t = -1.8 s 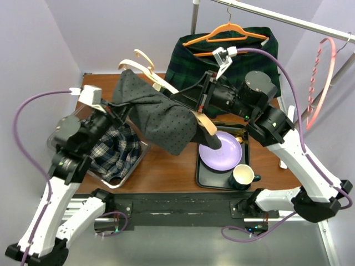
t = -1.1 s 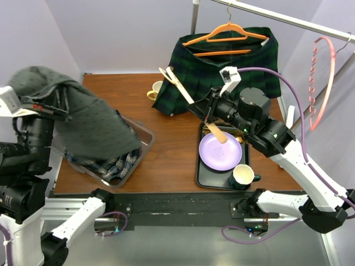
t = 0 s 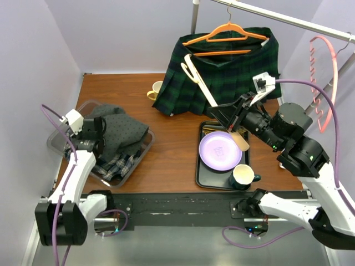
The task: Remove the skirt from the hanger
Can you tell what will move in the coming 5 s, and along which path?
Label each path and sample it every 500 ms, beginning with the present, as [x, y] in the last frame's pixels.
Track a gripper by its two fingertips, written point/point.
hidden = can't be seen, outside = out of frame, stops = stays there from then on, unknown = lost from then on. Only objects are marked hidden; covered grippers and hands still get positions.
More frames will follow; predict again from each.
gray dotted skirt: [114, 131] [110, 130] [113, 132] [111, 135] [106, 137] [106, 135] [108, 139] [111, 140] stops
cream hanger: [214, 103] [219, 100] [221, 100] [222, 100] [222, 100] [225, 99] [225, 100] [226, 99] [227, 98] [230, 97] [247, 96]
robot's left gripper: [86, 139]/[86, 139] [77, 145]/[86, 135] [79, 105]/[92, 92] [104, 145]/[113, 134] [99, 146]/[107, 133] [79, 128]/[90, 112] [117, 149]/[129, 139] [104, 130]/[117, 119] [102, 125]/[106, 121] [103, 140]/[106, 136] [85, 120]/[96, 108]
robot's right gripper: [210, 107]/[211, 106] [215, 105]/[217, 104] [218, 104]/[219, 104] [217, 104]/[219, 104] [219, 104]/[220, 104] [221, 105]/[222, 104] [220, 106]/[222, 105] [224, 106]/[225, 106] [225, 106]/[225, 106] [230, 108]/[231, 107] [234, 109]/[235, 108]

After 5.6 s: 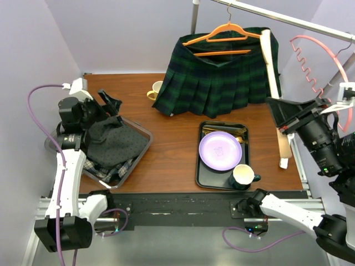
cream hanger: [276, 94] [272, 86] [263, 74] [270, 64] [279, 60] [278, 63] [266, 60] [269, 64] [273, 66] [270, 65] [267, 62]
robot's left gripper: [104, 106]/[120, 101] [105, 114]/[122, 111] [101, 115]/[119, 111] [100, 115]/[118, 111] [99, 115]/[118, 111] [100, 115]/[118, 111] [101, 115]/[119, 111] [128, 86]/[145, 90] [156, 65]/[170, 74] [177, 67]/[188, 78] [182, 78]/[191, 91]
robot's right gripper: [267, 95]/[269, 95] [267, 85]/[269, 86] [247, 77]/[248, 78] [262, 56]/[264, 57] [276, 51]/[277, 52] [276, 55]/[281, 63] [278, 58]/[290, 70] [265, 51]/[274, 57] [222, 45]/[232, 50] [217, 52]/[228, 55] [222, 48]/[234, 53]

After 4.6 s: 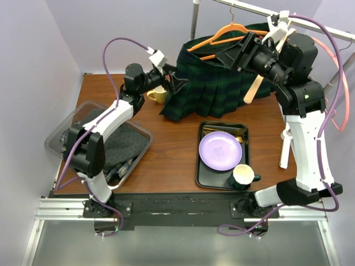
cream hanger: [270, 64] [266, 62] [270, 64] [270, 65] [272, 64] [273, 64] [274, 64] [277, 64] [278, 64] stops
green plaid skirt: [221, 73] [215, 77] [213, 79] [214, 81] [210, 82] [209, 78] [209, 74] [204, 84] [198, 96] [193, 107] [195, 105]
orange hanger: [229, 40] [228, 40] [226, 40] [227, 41] [225, 40] [224, 37] [224, 34] [220, 42] [215, 54] [211, 64] [216, 62]
robot's left gripper: [178, 69]/[188, 80] [183, 78]/[192, 91] [183, 85]/[192, 99] [157, 79]/[172, 97] [153, 87]/[169, 103] [152, 87]/[168, 104] [151, 87]/[167, 103] [149, 86]/[166, 102] [158, 90]/[173, 108] [178, 102]/[188, 123] [189, 109]/[193, 118]
robot's right gripper: [217, 53]/[228, 56] [223, 47]/[234, 52] [213, 42]/[223, 48] [220, 38]/[226, 41] [216, 38]/[220, 40] [215, 36]/[217, 37] [217, 32]/[220, 33] [221, 29]/[223, 30] [214, 43]/[216, 44] [202, 61]/[204, 62] [213, 61]/[214, 62]

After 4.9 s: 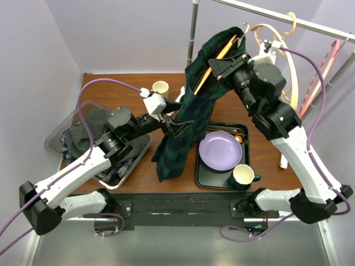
green plaid skirt: [196, 104] [193, 111] [167, 97] [138, 96] [149, 97] [128, 105] [97, 106] [84, 101] [79, 123] [105, 140] [104, 142]
orange hanger: [217, 62] [208, 62] [224, 73] [225, 110] [235, 126] [229, 149] [255, 141] [255, 130] [250, 131] [249, 129] [254, 128]
robot's left gripper: [186, 106]/[194, 120] [169, 114]/[169, 114] [139, 99]/[140, 99] [87, 62]/[88, 62] [94, 72]/[94, 72] [71, 57]/[72, 57] [70, 41]/[70, 41] [30, 36]/[30, 36] [62, 60]/[63, 60] [99, 120]/[99, 120] [93, 137]/[93, 137]
robot's right gripper: [211, 60]/[213, 61] [207, 49]/[208, 51] [228, 50]/[229, 51] [227, 97]/[227, 96] [242, 113]/[240, 112] [240, 146]/[239, 145] [267, 153]/[266, 150] [259, 134]/[259, 132] [250, 134]/[251, 132] [248, 132]/[248, 130] [254, 131]/[254, 129]

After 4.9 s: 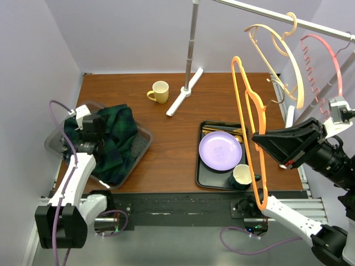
orange hanger: [254, 128] [254, 127] [251, 127] [254, 126] [260, 124] [262, 124] [260, 124] [252, 125] [241, 124] [233, 122] [221, 112]
robot's left gripper: [92, 135]/[93, 135] [86, 142]/[93, 132] [70, 113]/[90, 101] [114, 107]/[133, 113] [92, 109]/[94, 109] [89, 134]/[90, 133] [86, 133]/[92, 128] [63, 115]/[75, 104] [86, 131]/[93, 121] [103, 150]/[109, 139] [77, 132]/[86, 115]
robot's right gripper: [252, 131]/[253, 129] [254, 130]/[255, 128] [254, 129]/[254, 127] [251, 127]/[252, 126] [259, 129]/[259, 127] [262, 131]/[262, 129] [259, 129]/[259, 128] [251, 127]/[251, 125] [241, 123]/[242, 122] [230, 118]/[231, 117] [214, 104]/[216, 104]

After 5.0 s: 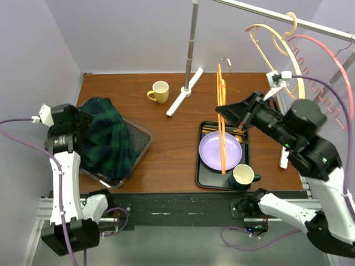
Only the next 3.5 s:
cream hanger: [279, 64] [279, 64] [280, 64] [281, 64] [279, 64] [274, 64] [269, 63] [268, 58]
orange hanger: [222, 114] [204, 80] [213, 58] [220, 45] [225, 49] [230, 42] stops
robot's left gripper: [79, 133]/[87, 116] [85, 119]/[96, 106] [88, 135]/[98, 122] [84, 118]/[100, 103] [87, 111]/[103, 99] [101, 108]/[120, 104] [104, 107]/[123, 109] [109, 109]/[127, 113]
robot's right gripper: [216, 105]/[218, 105] [196, 72]/[198, 73] [212, 40]/[214, 42] [217, 32]/[219, 34] [216, 35]/[224, 43] [224, 65]/[240, 73] [229, 106]/[246, 109] [230, 115]/[248, 115]

